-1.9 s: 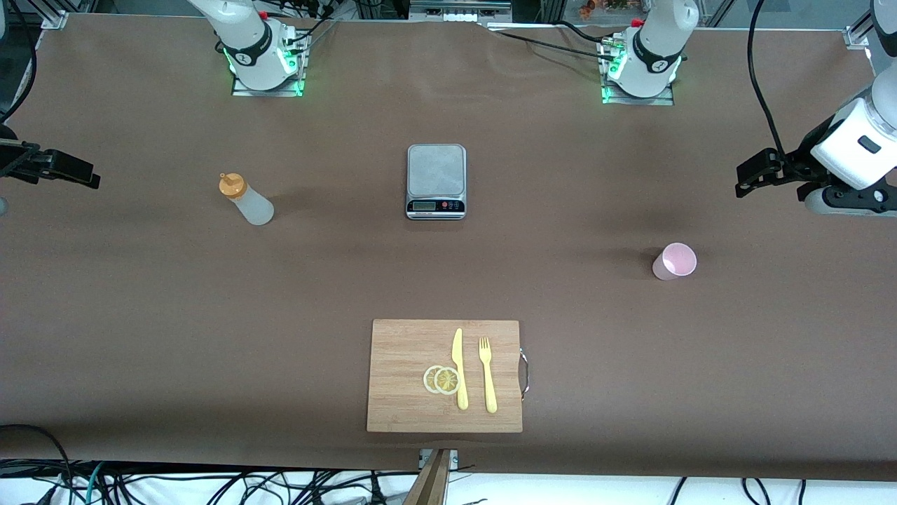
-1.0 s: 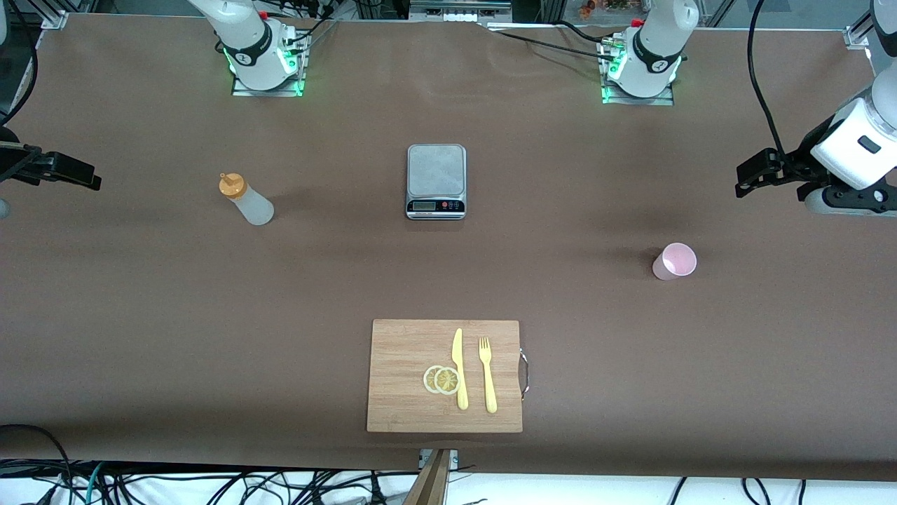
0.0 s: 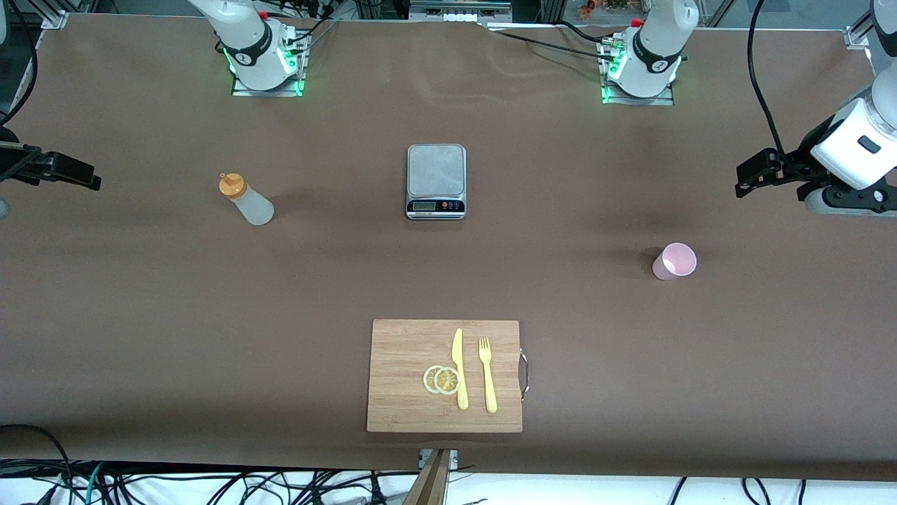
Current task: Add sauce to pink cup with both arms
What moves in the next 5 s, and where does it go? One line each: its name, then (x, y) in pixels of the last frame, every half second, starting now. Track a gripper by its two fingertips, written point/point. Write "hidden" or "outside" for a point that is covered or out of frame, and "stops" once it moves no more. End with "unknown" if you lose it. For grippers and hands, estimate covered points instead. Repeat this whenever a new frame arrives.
pink cup: (674, 261) (674, 261) (674, 261) (674, 261) (674, 261) (674, 261) (674, 261) (674, 261) (669, 257) (634, 251) (523, 206)
robot's left gripper: (739, 191)/(796, 194) (739, 191)/(796, 194) (739, 191)/(796, 194) (735, 204)/(788, 205) (723, 266)/(769, 263) (690, 264)/(731, 264) (675, 256)/(711, 257) (677, 256)/(702, 257) (683, 255)/(685, 255) (659, 249)/(660, 249) (531, 204)/(532, 204)
robot's right gripper: (40, 180)/(96, 184) (40, 180)/(96, 184) (40, 180)/(95, 184) (39, 180)/(95, 185) (48, 187)/(102, 192) (52, 192)/(106, 196) (53, 191)/(106, 196) (55, 192)/(108, 197) (55, 192)/(108, 197) (54, 192)/(107, 196) (40, 195)/(93, 192)

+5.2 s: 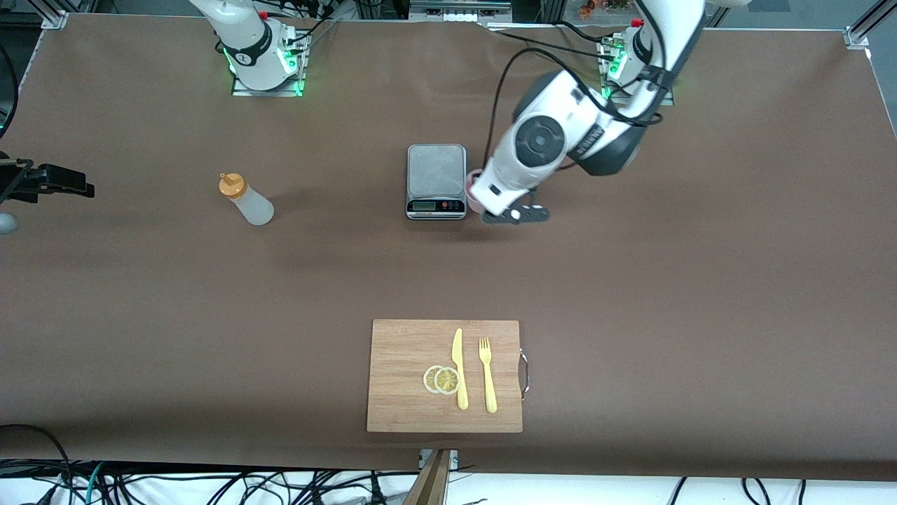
pink cup: (482, 189) hidden hidden hidden (442, 174) stops
robot's left gripper: (498, 187)/(500, 187) (458, 165)/(459, 165) (454, 171)/(458, 171) (440, 169)/(470, 171) (488, 195)/(530, 196) (638, 259)/(680, 260) (682, 259)/(725, 262) (737, 199)/(789, 200) (736, 168)/(791, 172) stops
robot's right gripper: (37, 197)/(90, 192) (43, 208)/(90, 185) (73, 223)/(98, 185) (123, 226)/(129, 185) (161, 220)/(156, 181) (185, 220)/(176, 181) (213, 228)/(202, 190) (229, 228)/(219, 191) (243, 221)/(233, 185) (235, 218)/(227, 182) (246, 208)/(238, 173)

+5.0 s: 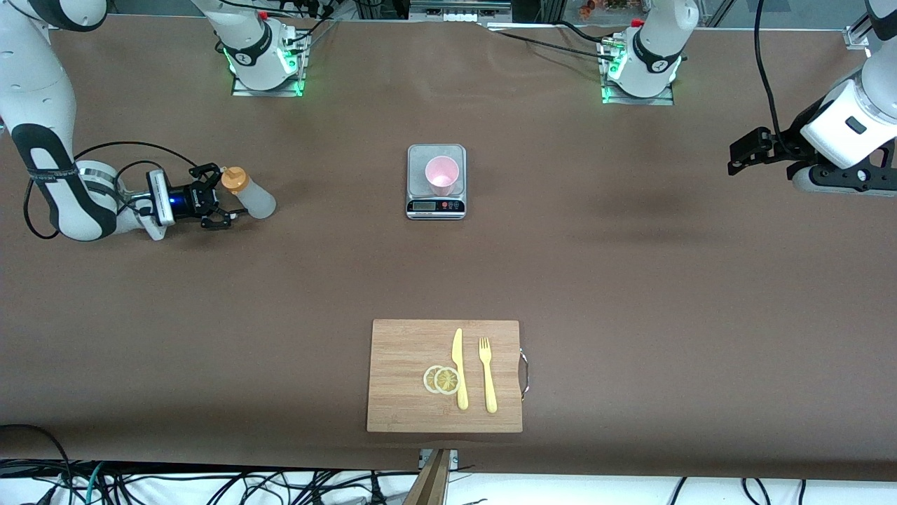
sauce bottle with orange cap: (249, 194) (251, 191) (251, 191) (257, 194) (265, 201) (268, 213) (272, 225) (295, 225) (321, 222) (353, 208) (371, 197)
robot's right gripper: (246, 208)/(239, 173) (252, 207)/(244, 172) (259, 210)/(251, 175) (270, 205)/(264, 182) (279, 204)/(276, 189) (271, 224)/(269, 209) (286, 234)/(284, 217) (287, 238)/(287, 221) (331, 232)/(333, 215) (356, 221)/(358, 205) (367, 210)/(369, 194)

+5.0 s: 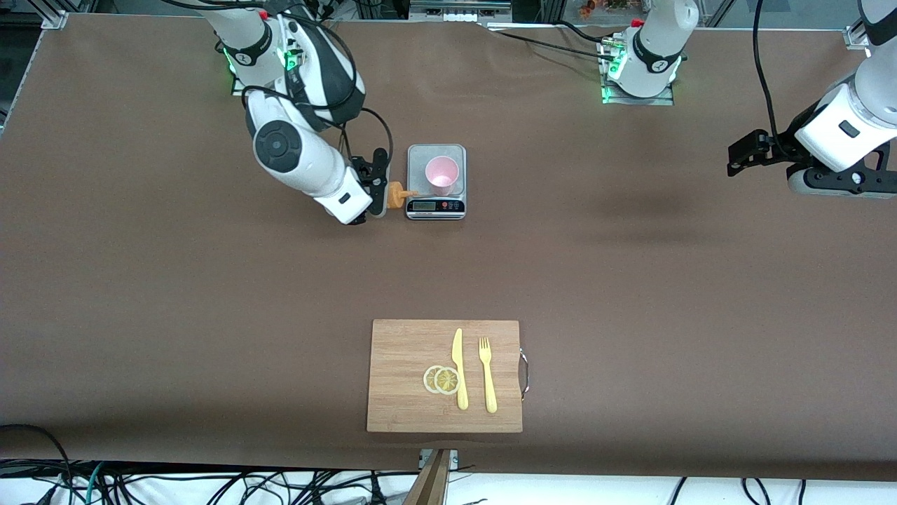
sauce bottle with orange cap: (371, 196) (373, 190) (374, 180) (378, 176) (383, 173) (387, 169) (388, 166) (386, 171) (392, 171) (374, 181) (334, 199)
robot's right gripper: (368, 209)/(369, 193) (376, 200)/(378, 185) (373, 194)/(374, 179) (376, 189)/(377, 174) (380, 185)/(381, 170) (379, 185)/(381, 170) (378, 180)/(380, 165) (376, 187)/(378, 172) (383, 186)/(384, 171) (390, 191)/(390, 175) (357, 220)/(355, 203)

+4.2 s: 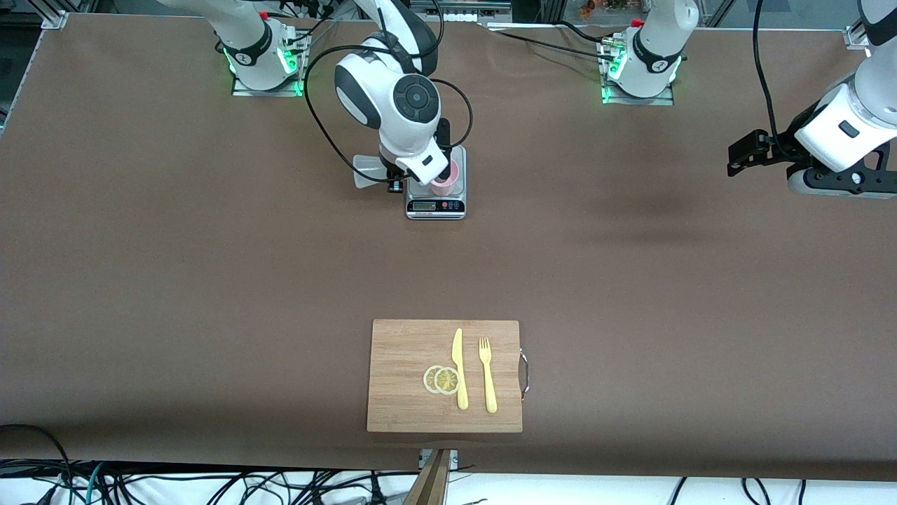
sauce bottle with orange cap: (397, 170) (357, 188) (318, 207) (278, 224) (245, 219) (230, 217) (227, 217) (226, 217) (226, 217) (223, 222) (221, 226)
robot's right gripper: (391, 183)/(391, 167) (379, 203)/(378, 187) (334, 228)/(330, 211) (294, 232)/(290, 216) (258, 222)/(254, 207) (246, 220)/(243, 205) (240, 222)/(238, 207) (240, 221)/(238, 207) (237, 230)/(234, 204) (223, 246)/(220, 211) (202, 249)/(199, 213)

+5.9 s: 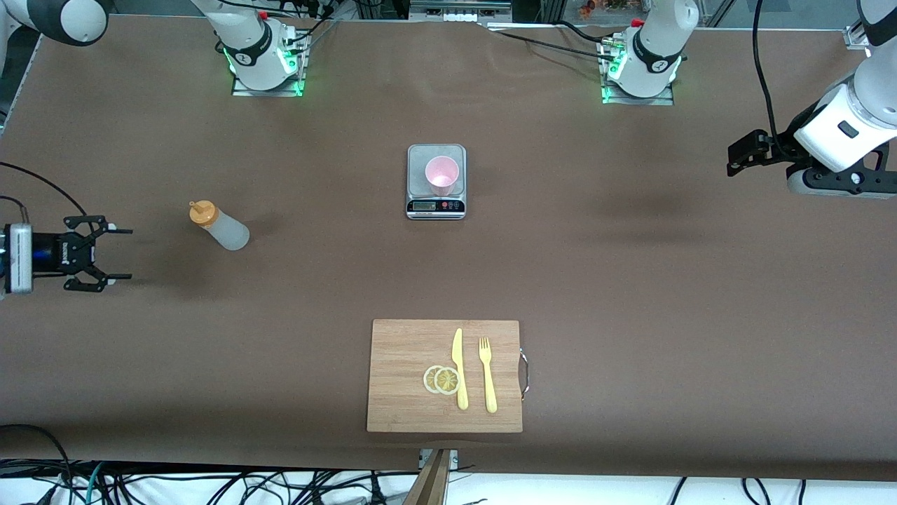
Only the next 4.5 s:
robot's right gripper: (133, 274)/(134, 233) (128, 292)/(139, 251) (151, 268)/(185, 240) (164, 218)/(209, 208) (158, 191)/(206, 188) (106, 196)/(154, 199) (58, 177)/(108, 183) stops

